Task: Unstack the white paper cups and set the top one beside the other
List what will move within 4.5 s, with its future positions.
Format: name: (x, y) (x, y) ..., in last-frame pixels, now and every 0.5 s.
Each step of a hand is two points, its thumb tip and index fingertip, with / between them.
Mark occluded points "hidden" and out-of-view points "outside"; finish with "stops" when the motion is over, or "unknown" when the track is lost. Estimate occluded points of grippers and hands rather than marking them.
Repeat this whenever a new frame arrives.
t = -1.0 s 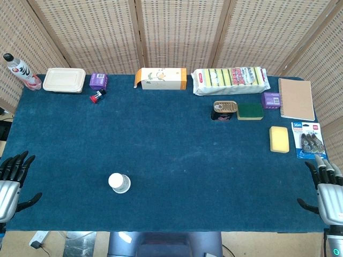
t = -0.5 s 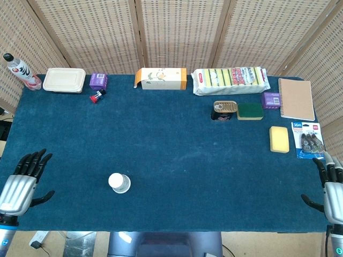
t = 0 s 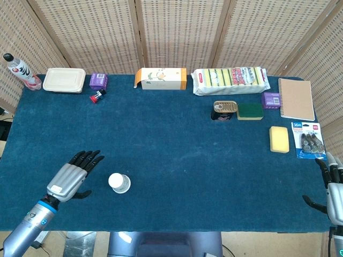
white paper cup: (120, 183) (120, 183) (120, 183) (120, 183) (118, 179) (103, 167) (97, 169) (107, 175) (111, 176) (112, 177)
white paper cup: (121, 183) (121, 183) (121, 183) (121, 183) (121, 182) (121, 182) (122, 182) (125, 183) (130, 185) (130, 185)
left robot hand: (91, 191)/(104, 156) (105, 192)/(119, 164) (109, 191)/(122, 167) (111, 190)/(121, 171) (109, 187)/(118, 169) (93, 176)/(100, 157) (89, 177)/(94, 158) (100, 181)/(106, 164) (103, 182)/(110, 162) (101, 183)/(110, 148)

